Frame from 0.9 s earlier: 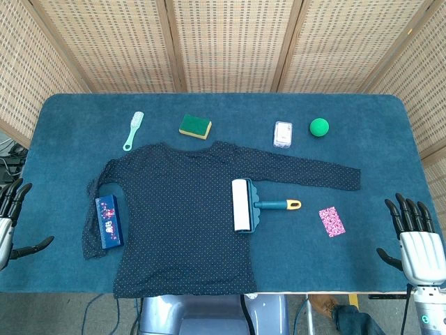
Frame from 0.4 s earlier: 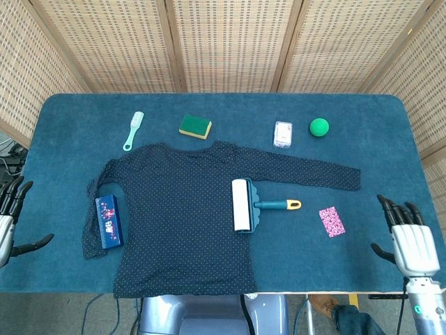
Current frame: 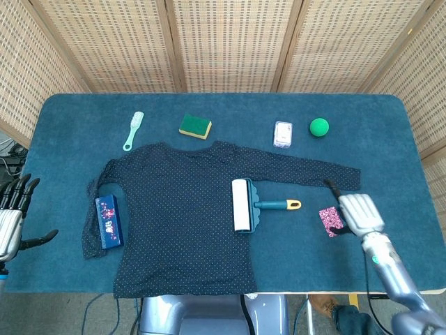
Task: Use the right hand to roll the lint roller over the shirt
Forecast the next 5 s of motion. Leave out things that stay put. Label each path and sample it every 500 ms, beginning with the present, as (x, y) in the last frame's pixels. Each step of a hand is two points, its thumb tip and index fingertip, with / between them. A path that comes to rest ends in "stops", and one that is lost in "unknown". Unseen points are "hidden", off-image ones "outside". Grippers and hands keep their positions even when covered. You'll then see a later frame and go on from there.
lint roller with teal and yellow handle: (259, 205) (259, 205) (259, 205) (259, 205) (257, 202) (249, 191) (241, 190) (227, 202) (209, 220) (211, 221) (236, 192)
left robot hand: (57, 231)/(39, 179) (56, 227)/(37, 175) (56, 227)/(38, 175) (56, 226)/(36, 175) (55, 225)/(36, 174) (56, 225)/(37, 173) (55, 223)/(36, 172) (54, 222)/(34, 171) (55, 221)/(36, 170) stops
right robot hand: (330, 228)/(325, 180) (284, 220)/(277, 194) (280, 214)/(273, 197) (275, 211)/(268, 198) (270, 207)/(264, 197) (260, 197)/(251, 188) (250, 195)/(239, 187) (234, 207)/(221, 200) (216, 225)/(202, 220) (217, 225)/(204, 220) (241, 197)/(227, 189)

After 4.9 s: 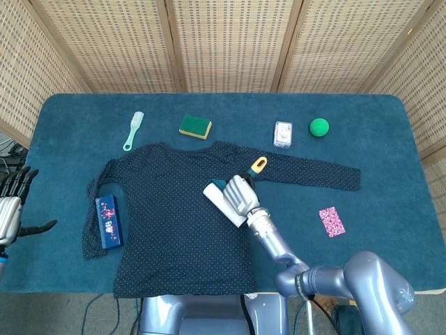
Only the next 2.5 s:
lint roller with teal and yellow handle: (237, 191) (231, 198) (210, 224) (217, 220) (244, 195) (257, 187)
left robot hand: (57, 221)/(38, 170) (59, 221)/(41, 170) (61, 223)/(43, 172) (61, 223)/(43, 172) (62, 223)/(45, 173) (63, 224)/(46, 174)
right robot hand: (242, 195)/(229, 188) (236, 204)/(223, 196) (217, 230)/(205, 220) (223, 226)/(211, 216) (250, 201)/(237, 192) (265, 189)/(247, 175)

